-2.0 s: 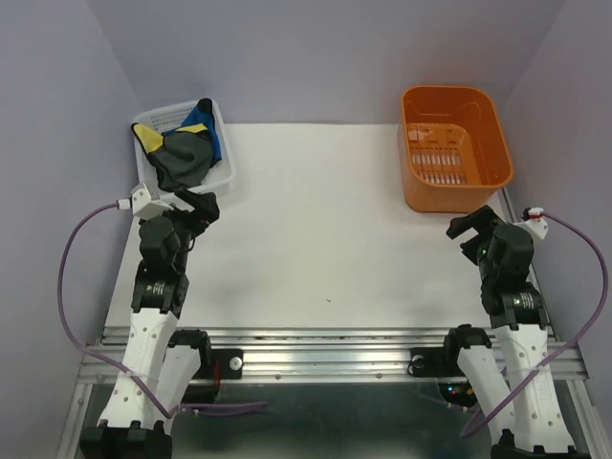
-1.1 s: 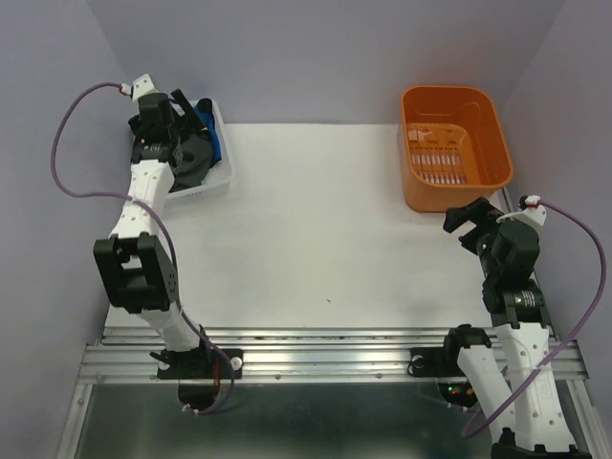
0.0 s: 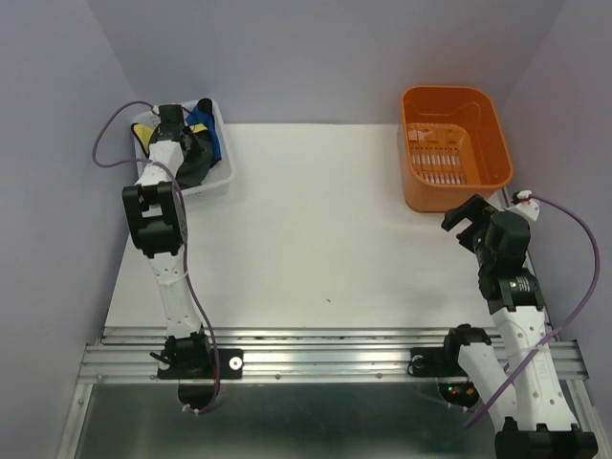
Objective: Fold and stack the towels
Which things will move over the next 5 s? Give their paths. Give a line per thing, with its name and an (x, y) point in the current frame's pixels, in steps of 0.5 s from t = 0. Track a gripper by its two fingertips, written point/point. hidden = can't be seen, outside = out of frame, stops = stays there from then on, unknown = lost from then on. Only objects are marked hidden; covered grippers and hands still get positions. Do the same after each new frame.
purple and dark grey towel: (182, 159) (185, 154) (251, 182) (333, 231) (351, 238) (351, 238) (351, 238) (349, 240) (347, 243) (345, 242) (359, 229)
robot's left gripper: (198, 157)/(198, 157) (189, 129)/(189, 129) (227, 102)/(227, 102) (324, 196)/(347, 199) (296, 242)/(324, 240) (313, 268)/(342, 267) (320, 270)/(340, 270) (326, 272)/(326, 272) (323, 276)/(323, 276) (323, 276)/(323, 276) (315, 261)/(315, 261)
robot's right gripper: (450, 210)/(477, 229) (449, 210)/(476, 228) (439, 212)/(465, 227) (431, 218)/(456, 233) (410, 237)/(433, 251) (398, 244)/(424, 257) (400, 237)/(427, 250) (395, 244)/(423, 255) (383, 234)/(411, 242) (392, 236)/(395, 236) (397, 221)/(397, 221)

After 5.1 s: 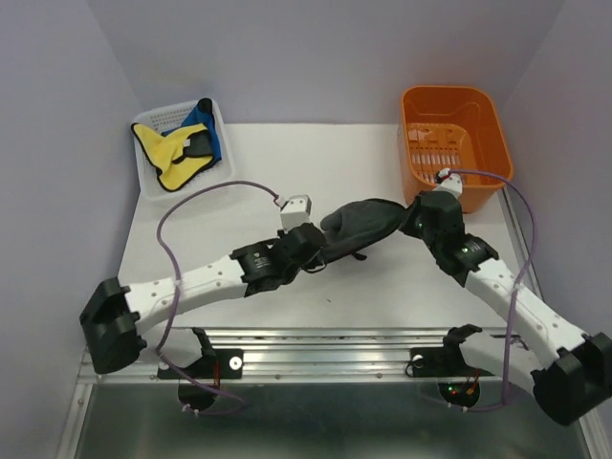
purple and dark grey towel: (361, 228) (343, 208) (331, 131) (337, 196) (340, 231) (340, 231) (340, 231) (340, 231) (339, 231) stops
robot's left gripper: (316, 248)/(316, 248) (297, 182)/(297, 182) (279, 114)/(279, 114) (267, 252)/(291, 245) (270, 217)/(298, 207) (278, 199)/(302, 190) (278, 202)/(299, 192) (287, 193)/(291, 191) (285, 193)/(285, 193) (280, 194)/(280, 194) (279, 193)/(279, 193)
robot's right gripper: (401, 213)/(401, 213) (411, 182)/(411, 182) (386, 132)/(386, 132) (382, 252)/(396, 255) (369, 227)/(398, 232) (359, 195)/(389, 200) (356, 199)/(386, 203) (358, 191)/(388, 197) (351, 172)/(379, 175) (361, 179)/(385, 177) (364, 184)/(373, 183)

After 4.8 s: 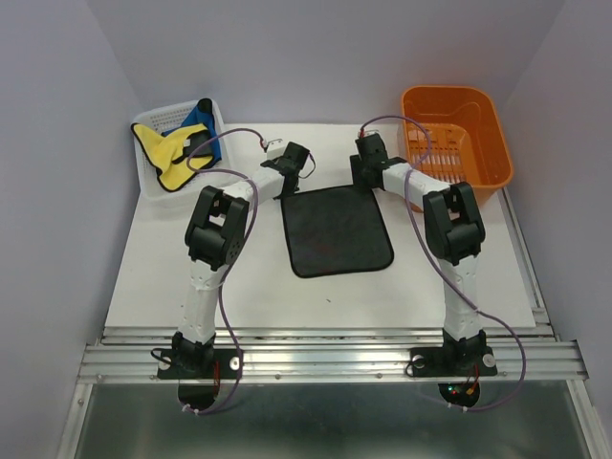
purple and dark grey towel: (337, 231) (334, 230) (331, 229) (332, 235) (334, 241) (336, 247) stops
robot's left gripper: (280, 194)/(280, 194) (278, 190)/(278, 190) (278, 187)/(278, 187) (276, 201)/(276, 201) (281, 234)/(281, 234) (285, 248)/(285, 248) (283, 246)/(283, 246) (275, 255)/(287, 250) (264, 253)/(291, 243) (278, 249)/(292, 245) (291, 245)/(291, 245)
robot's right gripper: (362, 184)/(380, 181) (365, 184)/(366, 184) (369, 188)/(369, 188) (374, 201)/(374, 201) (378, 210)/(378, 210) (383, 225)/(383, 225) (383, 237)/(383, 237) (379, 247)/(390, 248) (376, 250)/(402, 254) stops

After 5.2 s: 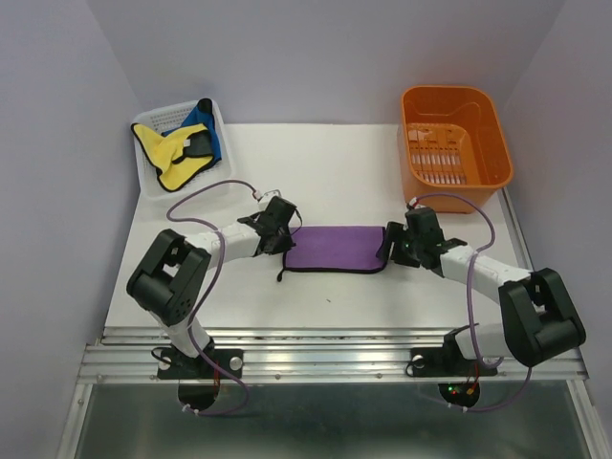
purple and dark grey towel: (335, 250) (325, 249) (322, 250) (329, 251) (336, 251) stops
robot's left gripper: (286, 246)/(286, 246) (277, 241)/(277, 241) (285, 238)/(285, 238) (312, 235)/(312, 235) (347, 238)/(347, 238) (355, 246)/(355, 246) (358, 241)/(358, 241) (357, 242)/(365, 241) (355, 235)/(373, 233) (298, 238)/(329, 233) (242, 253)/(270, 240)
robot's right gripper: (377, 254)/(395, 258) (374, 255)/(379, 256) (363, 259)/(364, 259) (360, 260)/(361, 260) (359, 260)/(360, 260) (358, 260)/(359, 260) (358, 259)/(359, 260) (358, 260)/(359, 260) (363, 258)/(369, 259) (357, 243)/(381, 246) (346, 254)/(367, 256)

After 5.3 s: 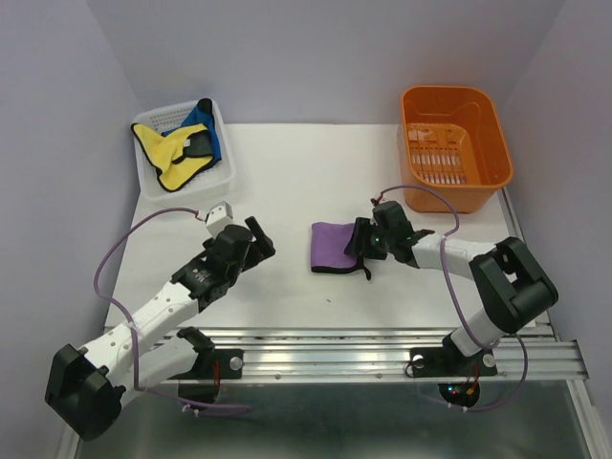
purple and dark grey towel: (338, 248) (345, 234) (352, 221) (360, 202) (391, 173) (423, 145) (434, 139) (427, 148) (430, 152) stops
robot's left gripper: (242, 254)/(270, 241) (242, 255)/(270, 241) (241, 254)/(269, 241) (237, 255)/(265, 241) (232, 250)/(260, 235) (221, 247)/(248, 231) (219, 244)/(246, 228) (218, 241)/(245, 225) (218, 241)/(244, 225) (221, 219)/(248, 203) (200, 141)/(226, 122)
robot's right gripper: (344, 252)/(358, 254) (347, 249)/(348, 250) (348, 239)/(348, 239) (364, 194)/(364, 194) (401, 141)/(401, 141) (455, 110)/(455, 110) (439, 132)/(439, 132) (432, 141)/(432, 141) (437, 153)/(444, 151) (431, 141)/(461, 138) (440, 133)/(476, 136)

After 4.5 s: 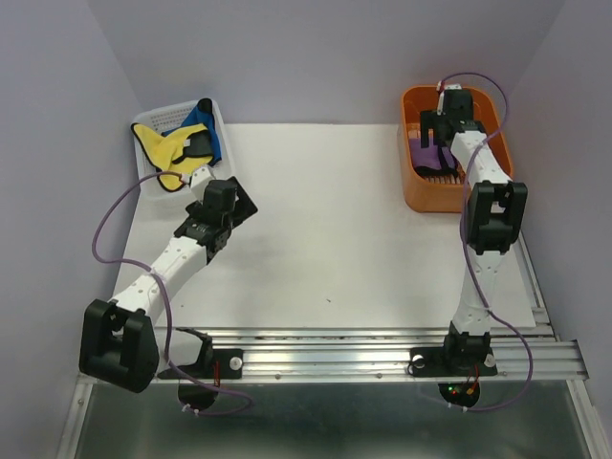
yellow and dark grey towel: (176, 154) (176, 154) (176, 154) (176, 154) (174, 154) (172, 150) (169, 137) (215, 107) (324, 194) (316, 227) (313, 242)
robot's left gripper: (221, 219)/(248, 203) (200, 141)/(226, 122) (187, 124)/(211, 111) (181, 131)/(206, 121) (178, 145)/(200, 136) (186, 136)/(186, 136) (173, 115)/(173, 115) (223, 57)/(223, 57) (288, 191)/(310, 188) (261, 255)/(288, 245) (261, 267)/(281, 257)
robot's right gripper: (431, 141)/(461, 138) (440, 133)/(476, 137) (434, 182)/(465, 192) (435, 183)/(466, 195) (434, 185)/(465, 197) (433, 186)/(464, 197) (429, 186)/(460, 197) (417, 205)/(444, 216) (417, 217)/(443, 229) (371, 246)/(398, 248) (343, 270)/(373, 259)

